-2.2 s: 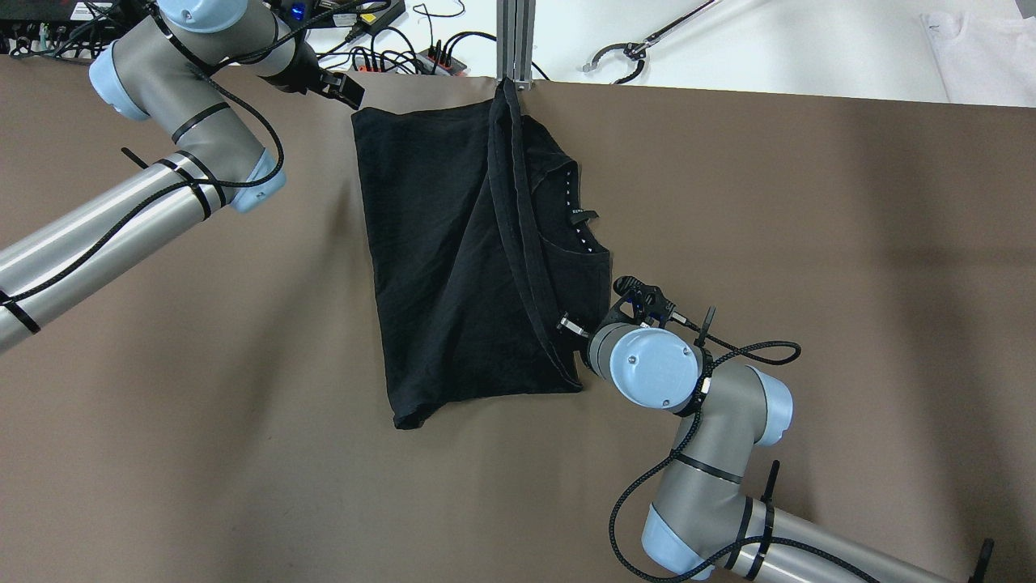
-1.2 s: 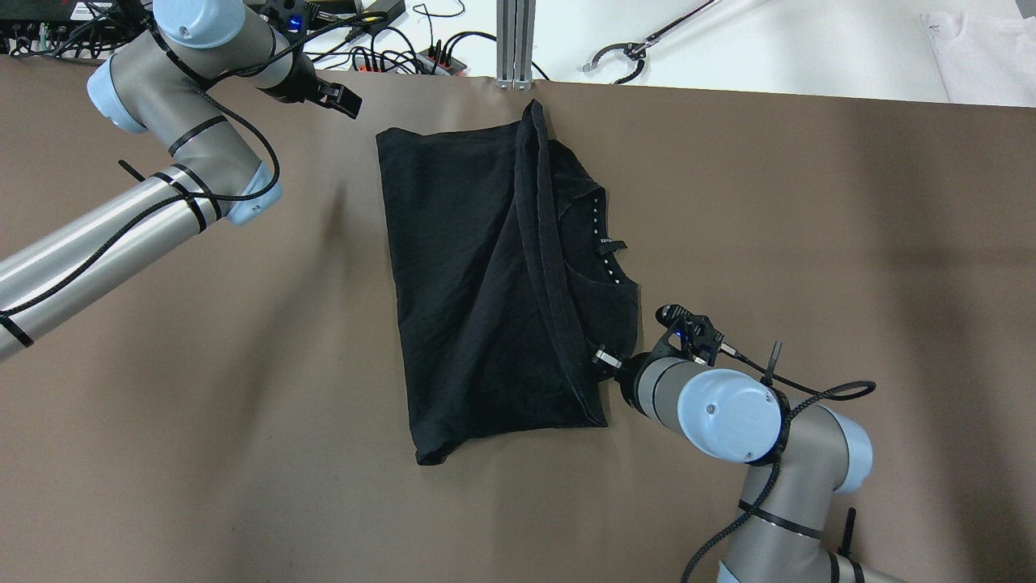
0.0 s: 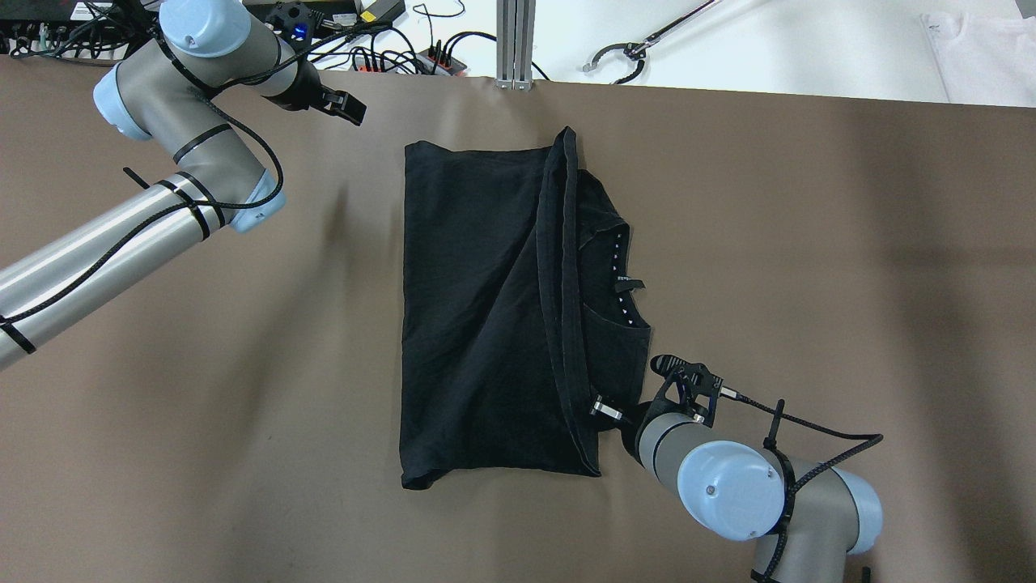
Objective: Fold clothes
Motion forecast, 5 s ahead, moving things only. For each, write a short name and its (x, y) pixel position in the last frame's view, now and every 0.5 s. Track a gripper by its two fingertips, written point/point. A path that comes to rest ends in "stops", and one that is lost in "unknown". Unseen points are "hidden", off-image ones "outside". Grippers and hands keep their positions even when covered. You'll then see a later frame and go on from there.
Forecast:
robot's right gripper: (608, 403)/(624, 411) (586, 357)/(642, 369) (574, 325)/(630, 327) (564, 318)/(618, 317) (555, 317)/(610, 316) (577, 311)/(631, 305) (636, 315)/(690, 306) (593, 322)/(650, 311) (529, 385)/(585, 371) (530, 439)/(579, 418) (547, 436)/(579, 418)

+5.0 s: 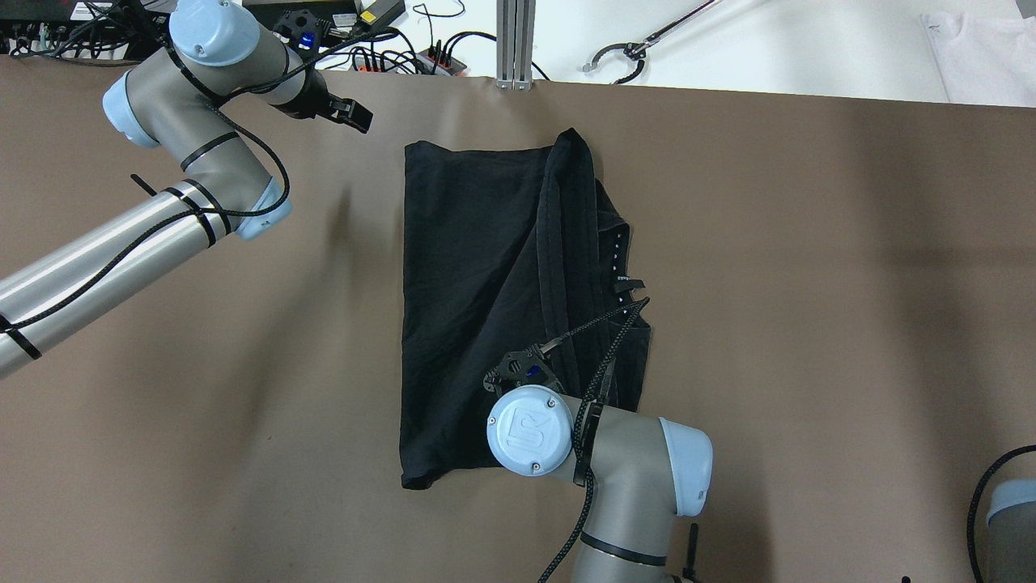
black t-shirt: (513, 313) (513, 313) (513, 313) (514, 313) (523, 320) (529, 325) stops
robot's right gripper: (547, 436)/(578, 418) (562, 430)/(583, 417) (581, 434)/(596, 424) (584, 429)/(587, 427) (620, 434)/(621, 434) (642, 468)/(658, 463) (595, 415)/(652, 400) (580, 326)/(633, 311) (579, 307)/(628, 291) (591, 286)/(641, 269) (639, 266)/(688, 246)

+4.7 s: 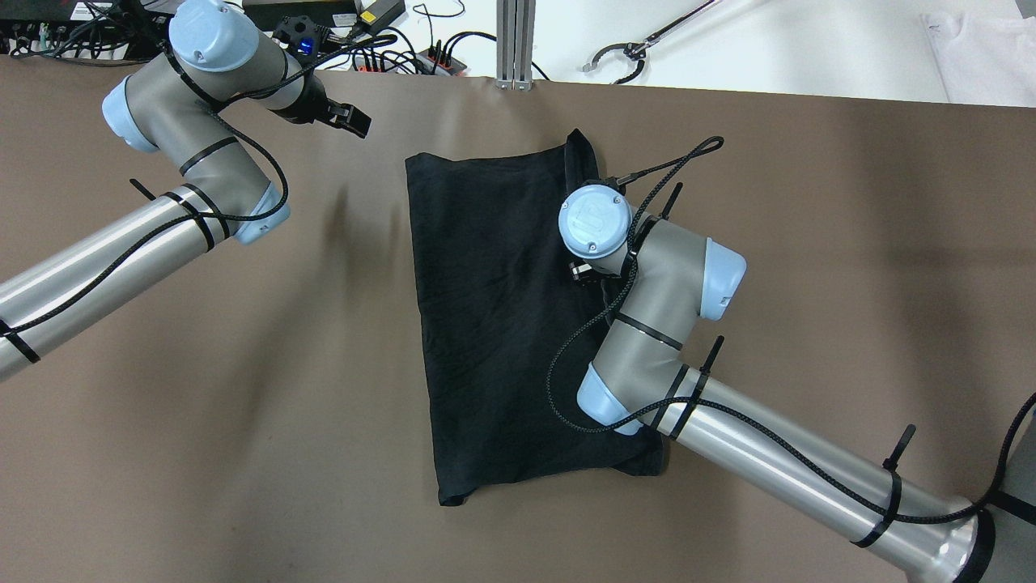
robot's left gripper: (317, 119)/(364, 133) (319, 119)/(366, 133) (319, 118)/(366, 132) (316, 121)/(363, 134) (310, 126)/(357, 140) (311, 126)/(358, 140) (332, 190)/(379, 198) (390, 273)/(438, 265) (407, 302)/(450, 295) (425, 313)/(447, 310) (425, 314)/(427, 313)
robot's right gripper: (603, 276)/(653, 257) (651, 262)/(700, 242) (613, 231)/(664, 214) (576, 220)/(626, 208) (595, 211)/(644, 199) (641, 162)/(692, 146) (559, 182)/(612, 171) (531, 185)/(585, 182) (556, 200)/(609, 194) (569, 205)/(621, 198) (569, 205)/(621, 198)

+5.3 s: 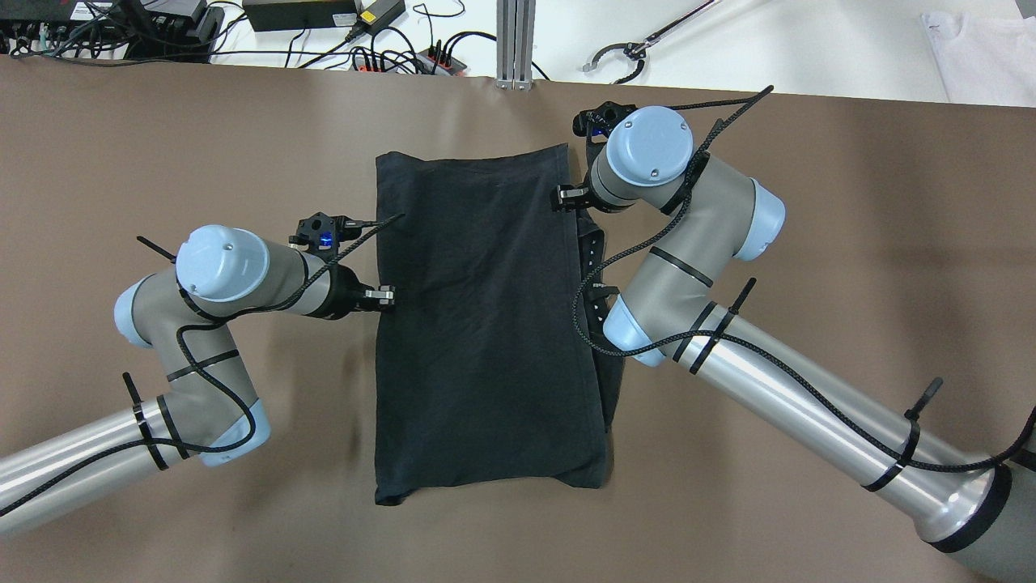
black t-shirt: (490, 324) (468, 322) stops
robot's left gripper: (393, 307)/(394, 307) (370, 294)/(372, 294) (346, 274)/(378, 271) (319, 322)/(363, 292) (327, 438)/(366, 400) (327, 496)/(368, 460) (334, 489)/(371, 456) (342, 478)/(367, 457) (351, 470)/(361, 461) (357, 465)/(359, 464) (361, 466)/(363, 464)
robot's right gripper: (570, 205)/(622, 198) (573, 208)/(625, 201) (561, 210)/(614, 208) (500, 239)/(551, 260) (465, 263)/(512, 294) (478, 263)/(524, 293) (499, 271)/(546, 301) (503, 273)/(549, 303) (507, 275)/(553, 305) (547, 312)/(592, 341) (571, 387)/(614, 418)

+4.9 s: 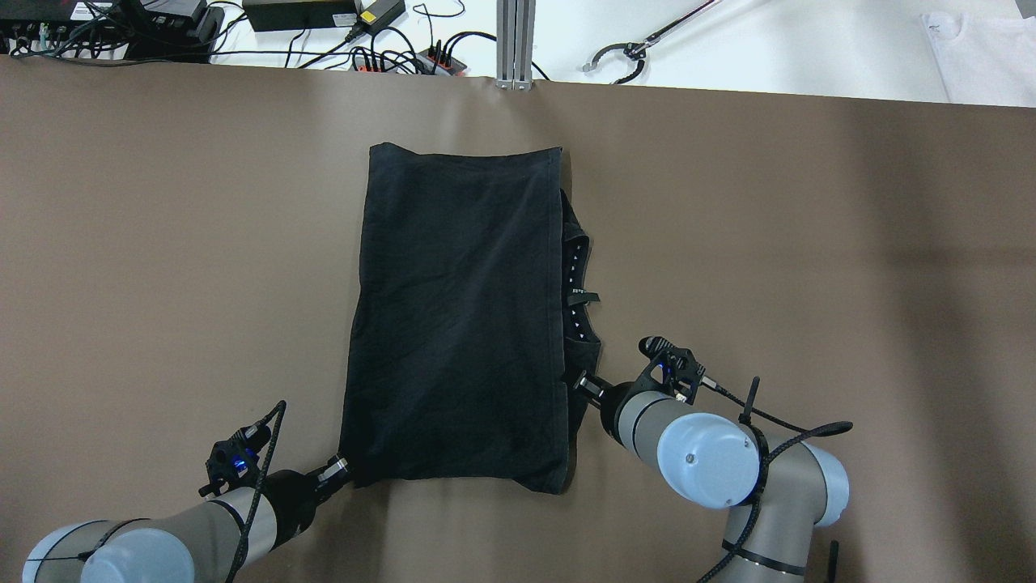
black t-shirt: (468, 322) (468, 322) (468, 322) (468, 322) (472, 324) (502, 365) (513, 340) (511, 292) (506, 255) (512, 230) (513, 228)
reacher claw tool: (647, 42) (647, 42) (647, 42) (647, 42) (647, 42) (647, 42) (665, 32) (673, 24) stops
robot's left gripper: (361, 466)/(362, 464) (361, 466)/(363, 465) (361, 466)/(363, 465) (362, 466)/(363, 465) (366, 463)/(367, 462) (380, 472)/(381, 470) (393, 379)/(395, 378) (389, 272)/(391, 270) (416, 147)/(418, 145) (426, 67)/(454, 54) (384, 97)/(441, 71)
robot's right gripper: (574, 377)/(617, 407) (549, 402)/(589, 433) (540, 412)/(573, 438) (550, 420)/(559, 427) (556, 418)/(559, 420) (592, 467)/(595, 469) (591, 412)/(594, 414) (595, 287)/(598, 289) (589, 215)/(592, 217) (582, 166)/(602, 179) (545, 169)/(592, 200)

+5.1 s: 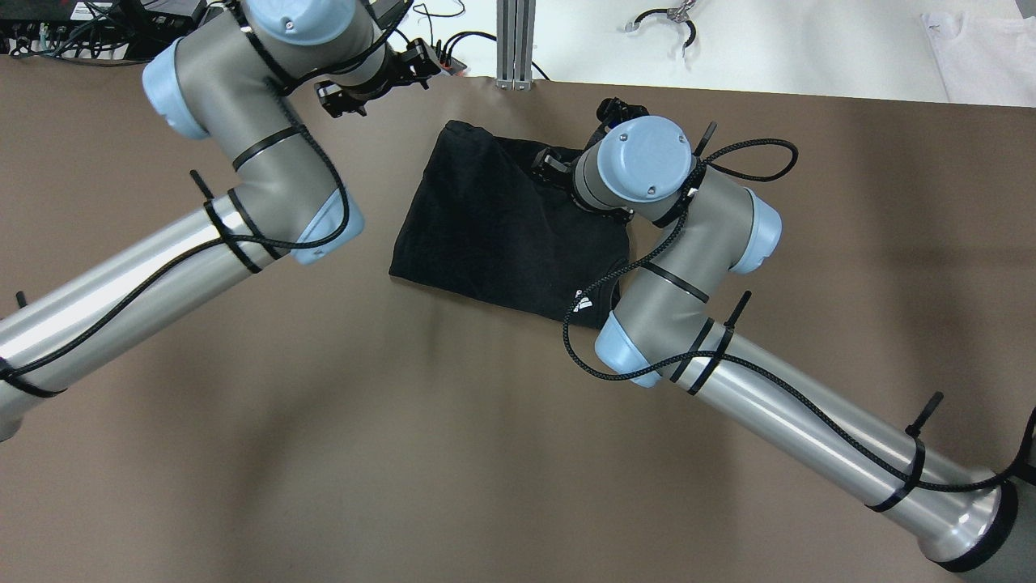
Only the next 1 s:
robot's left gripper: (365, 109)/(422, 85) (187, 150)/(251, 148) outside
robot's right gripper: (550, 179)/(597, 208) (661, 216)/(715, 218) (955, 213)/(1024, 190)

